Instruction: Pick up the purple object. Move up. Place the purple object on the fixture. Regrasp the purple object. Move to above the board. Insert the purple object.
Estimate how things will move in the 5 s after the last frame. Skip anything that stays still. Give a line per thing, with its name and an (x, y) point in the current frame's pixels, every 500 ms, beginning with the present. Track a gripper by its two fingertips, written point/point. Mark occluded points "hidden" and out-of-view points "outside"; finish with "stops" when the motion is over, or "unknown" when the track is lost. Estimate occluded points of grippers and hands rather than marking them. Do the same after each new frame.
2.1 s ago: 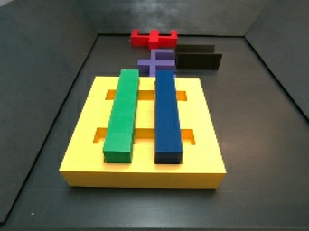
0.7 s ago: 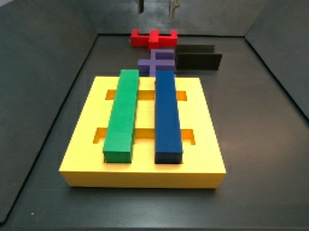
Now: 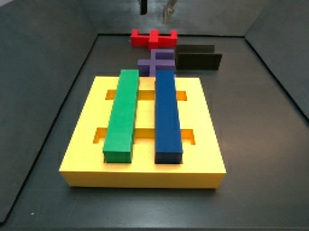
robot gripper: (143, 14)/(166, 23) (146, 16)/(161, 27) (148, 19)/(155, 32) (150, 38)/(148, 52) (147, 45)/(145, 60) (144, 53)/(142, 69) (143, 59)/(142, 75) (145, 63)/(144, 76) (144, 67)/(144, 74) stops

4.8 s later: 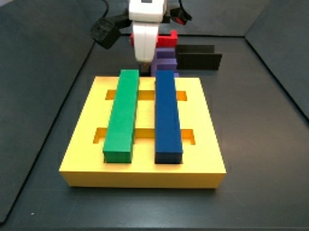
purple three-pronged block: (160, 65) (158, 67) (160, 51) (167, 38) (179, 25) (189, 21) (196, 21) (202, 21) (207, 21) (209, 20) (211, 20)
robot gripper: (146, 65)/(145, 72) (143, 67)/(143, 74) (143, 50)/(143, 57) (147, 38)/(150, 43) (156, 27)/(161, 31) (165, 23)/(172, 26) (174, 23)/(183, 26) (184, 23)/(196, 26) (190, 24)/(205, 25) (195, 23)/(211, 24) (200, 23)/(217, 23)

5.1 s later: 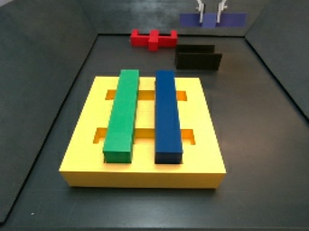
purple three-pronged block: (212, 20) (213, 16) (210, 18) (199, 30) (196, 35) (198, 36) (199, 40) (199, 46) (201, 49) stops
robot gripper: (201, 23)/(218, 23) (203, 18)/(220, 16) (202, 19)/(219, 17) (197, 28)/(212, 28) (196, 31)/(210, 31) (197, 31)/(212, 31) (197, 34)/(212, 34) (196, 41)/(210, 41) (197, 43)/(215, 44) (191, 41)/(222, 42) (195, 29)/(228, 30)

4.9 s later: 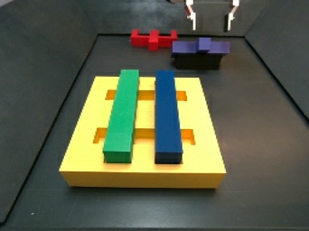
robot gripper: (195, 30)/(227, 31) (197, 27)/(230, 28) (198, 29)/(229, 29) (196, 33)/(229, 32) (193, 37)/(227, 35) (189, 42)/(221, 40) (187, 45)/(219, 44) (190, 47)/(217, 47) (198, 47)/(212, 47) stops

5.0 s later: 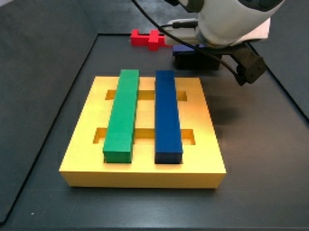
purple three-pronged block: (202, 49) (207, 40) hidden hidden hidden hidden (153, 0) (167, 20) (157, 59) (146, 92) (145, 101)
robot gripper: (198, 46)/(213, 46) (204, 36)/(220, 36) outside outside outside outside outside outside outside (130, 83)/(162, 81) (128, 93)/(161, 91)

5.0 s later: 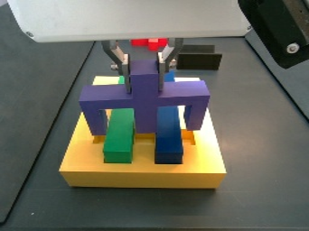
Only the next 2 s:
purple three-pronged block: (145, 101) (144, 98) (144, 110) (144, 116) (145, 115)
robot gripper: (128, 93)/(161, 91) (127, 90)/(160, 88) (128, 102)/(159, 101) (129, 108)/(159, 107) (130, 106)/(160, 106)

